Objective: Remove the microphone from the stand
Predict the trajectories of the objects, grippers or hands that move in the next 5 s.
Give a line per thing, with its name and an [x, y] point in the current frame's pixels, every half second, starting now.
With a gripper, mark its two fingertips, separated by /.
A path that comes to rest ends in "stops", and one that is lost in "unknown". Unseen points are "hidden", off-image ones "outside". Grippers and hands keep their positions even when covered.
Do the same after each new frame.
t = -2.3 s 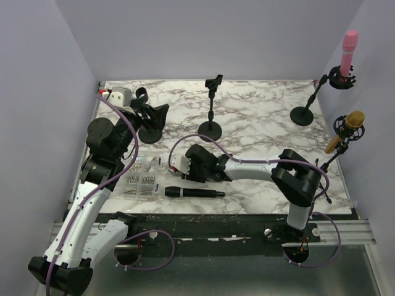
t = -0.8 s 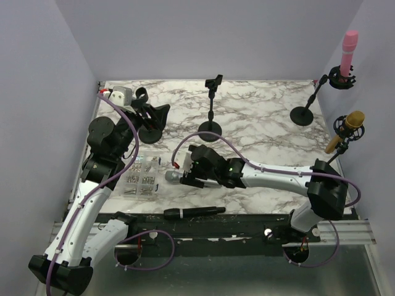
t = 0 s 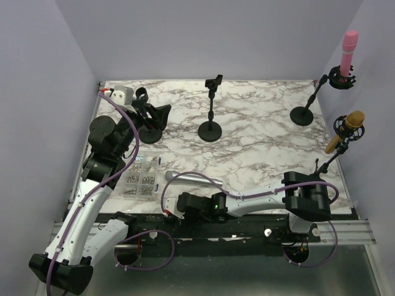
black microphone: [193, 216] [193, 216] hidden hidden [191, 197] stops
robot's right gripper: [188, 227]/[190, 209] [187, 217]/[188, 212] [187, 201]/[188, 194] [185, 200]/[185, 193] [185, 202]/[186, 191] [184, 203]/[185, 189] [180, 192]/[183, 176] [205, 118]/[226, 111] [221, 77]/[235, 86] [211, 80]/[221, 88] [213, 98]/[222, 105]

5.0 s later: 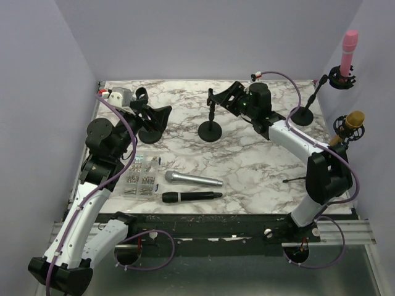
pink microphone: [347, 54] [347, 54] [347, 54] [347, 54] [347, 54] [347, 54] [347, 54] [347, 54] [357, 43] [326, 37] [281, 75]
robot's left gripper: [147, 99]/[170, 105] [148, 100]/[170, 105] [149, 100]/[171, 106] [153, 101]/[174, 107] [159, 102]/[179, 109] [167, 105]/[187, 115] [174, 107]/[193, 116] [175, 107]/[194, 116] [175, 107]/[194, 116] [175, 107]/[194, 116] [178, 109]/[196, 118]
robot's right gripper: [213, 98]/[222, 104] [211, 102]/[222, 107] [215, 87]/[233, 90] [274, 89]/[301, 93] [315, 75]/[343, 84] [329, 58]/[353, 65] [341, 58]/[360, 65] [341, 63]/[348, 65] [347, 55]/[353, 57] [325, 34]/[333, 36] [274, 86]/[281, 83]

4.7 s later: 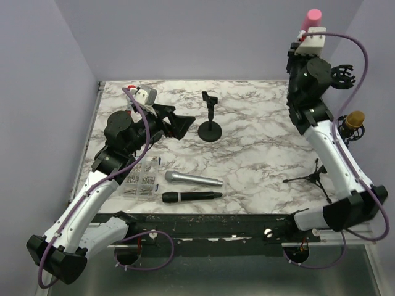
pink microphone: [307, 36] [265, 89] [220, 131] [213, 153] [217, 152] [203, 157] [196, 162] [196, 160] stops
robot's right gripper: [300, 47]/[308, 47] [256, 106]/[261, 103] [224, 136]/[227, 132] [214, 156]/[225, 143] [211, 159]/[219, 147] [198, 160]/[201, 154] [191, 166]/[192, 159] [189, 169]/[193, 155] [196, 157]/[204, 141] [245, 121]/[264, 114] [288, 84]/[308, 82]

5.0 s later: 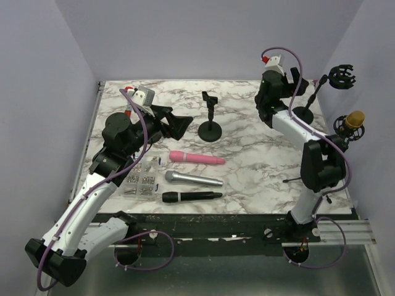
round-base stand with shock mount: [322, 94] [322, 94] [322, 94] [322, 94] [321, 95] [320, 100] [317, 104] stops
robot's left gripper: [173, 108]/[192, 117] [178, 110]/[196, 118] [192, 117]/[209, 127] [201, 120]/[216, 130] [200, 120]/[216, 131] [200, 120]/[215, 131] [199, 121]/[215, 132] [199, 123]/[214, 135] [193, 124]/[208, 139] stops
robot's right gripper: [288, 84]/[308, 82] [299, 83]/[316, 76] [307, 83]/[326, 77] [311, 79]/[331, 74] [310, 81]/[329, 75] [306, 93]/[324, 89] [301, 97]/[319, 92] [285, 81]/[311, 82] [324, 101]/[351, 112] [332, 105]/[359, 120] [347, 113]/[372, 130]

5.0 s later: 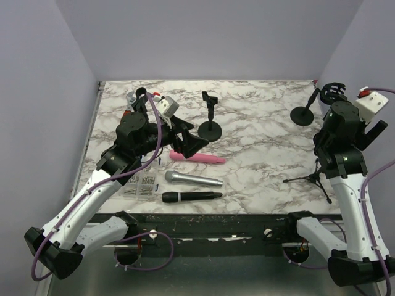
gold microphone: hidden hidden hidden hidden hidden [239, 145] [227, 166] [207, 171] [201, 170] [197, 168] [196, 168]
robot's left gripper: [194, 126]/[208, 141] [195, 126]/[209, 141] [196, 127]/[210, 141] [197, 127]/[211, 141] [189, 125]/[205, 139] [171, 104]/[193, 117] [131, 106]/[160, 116] [126, 106]/[156, 116] [125, 106]/[155, 116] [126, 105]/[156, 116] [129, 105]/[158, 115]
robot's right gripper: [347, 113]/[372, 131] [347, 115]/[368, 130] [351, 116]/[364, 124] [379, 78]/outside [281, 94]/[293, 89] [236, 131]/[246, 124] [211, 162]/[217, 152] [187, 168]/[191, 157] [182, 169]/[184, 159] [179, 167]/[181, 156] [176, 167]/[179, 152]

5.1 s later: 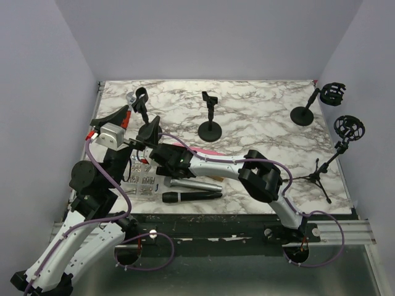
tripod stand with shock mount: [330, 157] [330, 157] [330, 157] [330, 157] [330, 157] [330, 157] [330, 157] [326, 154] [309, 140] [281, 120] [265, 108]
robot's left gripper: [129, 105]/[159, 115] [132, 105]/[161, 115] [134, 105]/[163, 116] [136, 105]/[164, 117] [137, 106]/[165, 117] [138, 107]/[165, 119] [142, 108]/[168, 121] [144, 109]/[171, 122] [146, 109]/[173, 122] [148, 109]/[174, 122] [150, 109]/[176, 123]
robot's right gripper: [176, 167]/[180, 151] [178, 155]/[186, 137] [194, 161]/[208, 144] [203, 149]/[224, 138] [264, 124]/[287, 134] [297, 139]/[316, 155] [317, 143]/[335, 162] [322, 145]/[336, 159] [315, 143]/[318, 145] [282, 124]/[285, 125] [262, 100]/[265, 100]

